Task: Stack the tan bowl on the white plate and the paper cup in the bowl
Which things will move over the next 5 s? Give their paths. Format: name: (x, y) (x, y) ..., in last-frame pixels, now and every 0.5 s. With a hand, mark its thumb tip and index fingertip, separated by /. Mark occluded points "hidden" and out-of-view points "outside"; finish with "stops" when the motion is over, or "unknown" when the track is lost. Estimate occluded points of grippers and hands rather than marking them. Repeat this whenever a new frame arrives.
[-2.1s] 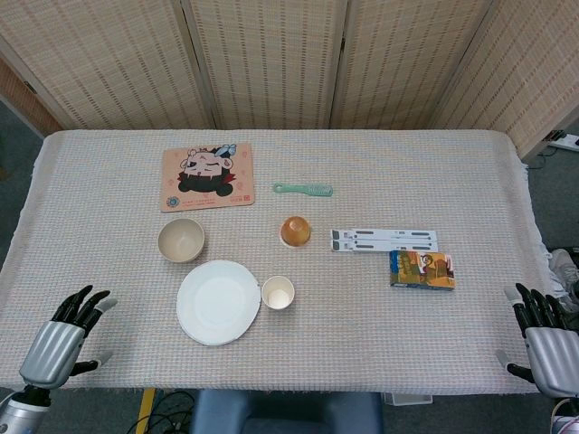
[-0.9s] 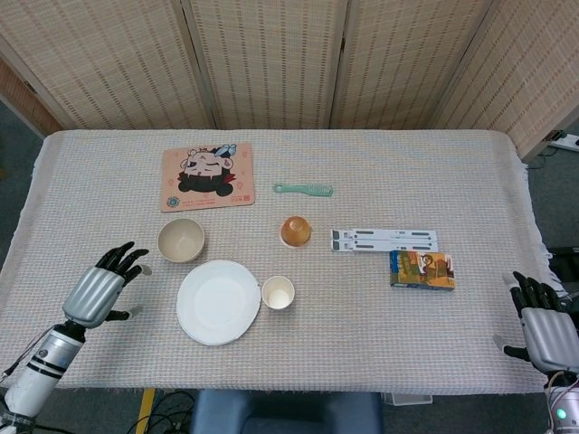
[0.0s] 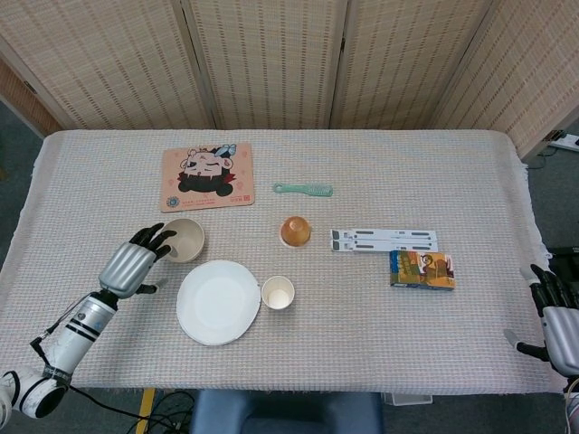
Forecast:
tan bowl: (181, 241) (181, 241) (181, 241) (181, 241) (181, 240) (180, 239) (173, 236) (170, 241) (184, 259) (196, 276) (202, 293)
left robot hand: (166, 281)/(176, 253) (170, 271)/(178, 248) (173, 266)/(181, 248) (174, 265)/(179, 250) (174, 264)/(176, 253) (171, 263)/(173, 253) (169, 262)/(169, 254) (167, 269)/(166, 259) (180, 289)/(180, 279) (191, 306)/(192, 296) (195, 322)/(197, 312)
right robot hand: (506, 331)/(522, 269) (511, 328)/(530, 266) (515, 325)/(535, 263) (515, 325)/(536, 263) (517, 323)/(537, 261) (512, 321)/(531, 260) (510, 323)/(527, 261) (504, 324)/(518, 262) (506, 324)/(522, 261) (508, 326)/(522, 263) (506, 330)/(519, 265)

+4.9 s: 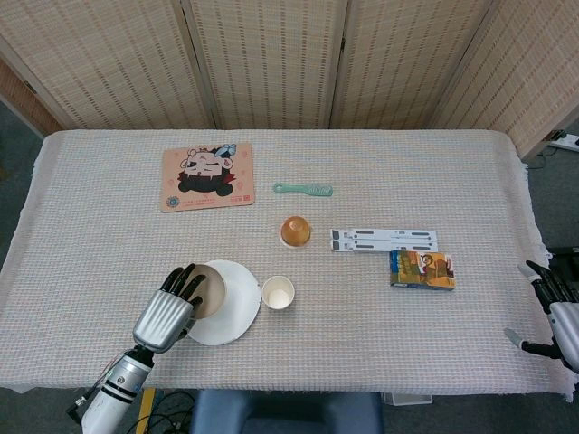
tan bowl: (201, 291) (206, 299) (214, 300) (217, 298) stops
left robot hand: (194, 320)/(195, 310) (199, 329)/(201, 318) (207, 328)/(210, 317) (211, 325)/(212, 314) (211, 323)/(214, 313) (205, 323)/(210, 311) (189, 323)/(196, 301) (214, 316)/(222, 288) (240, 314)/(259, 277) (256, 308)/(276, 271) (261, 306)/(278, 273)
right robot hand: (506, 330)/(519, 265) (506, 331)/(519, 266) (508, 331)/(522, 266) (509, 331)/(524, 265) (509, 330)/(524, 265) (509, 330)/(523, 265) (508, 329)/(523, 265) (513, 328)/(529, 263) (515, 327)/(533, 261) stops

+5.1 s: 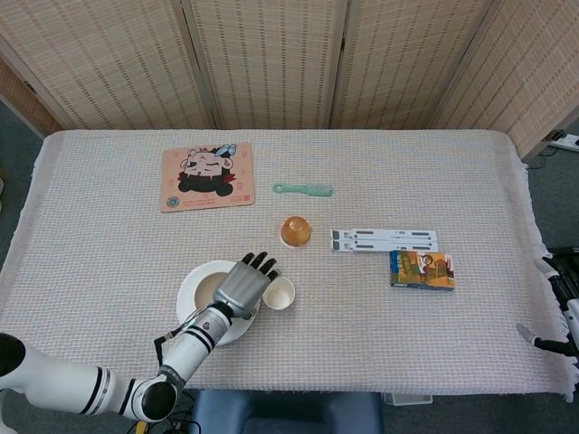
white paper cup: (279, 294) (280, 299) (279, 298) (277, 301) (270, 296) (255, 288) (223, 288) (218, 291) (212, 292) (212, 295) (216, 296)
left robot hand: (261, 306)/(279, 274) (266, 312)/(287, 279) (267, 312)/(287, 283) (266, 314)/(287, 286) (258, 310)/(278, 280) (244, 305)/(262, 270) (213, 307)/(229, 269) (208, 310)/(224, 272) (202, 311)/(218, 273) (203, 313)/(215, 277) (210, 315)/(223, 274)
right robot hand: (518, 325)/(535, 259) (519, 326)/(537, 260) (519, 326)/(537, 260) (518, 326)/(535, 260) (515, 326)/(532, 260) (513, 325)/(529, 260) (508, 325)/(522, 261) (510, 325)/(525, 261) stops

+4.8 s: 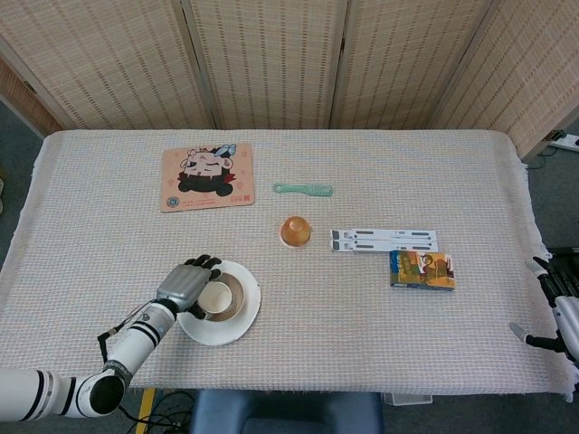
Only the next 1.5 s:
left robot hand: (208, 316)/(218, 279) (214, 315)/(230, 267) (188, 304)/(200, 248) (114, 309)/(112, 250)

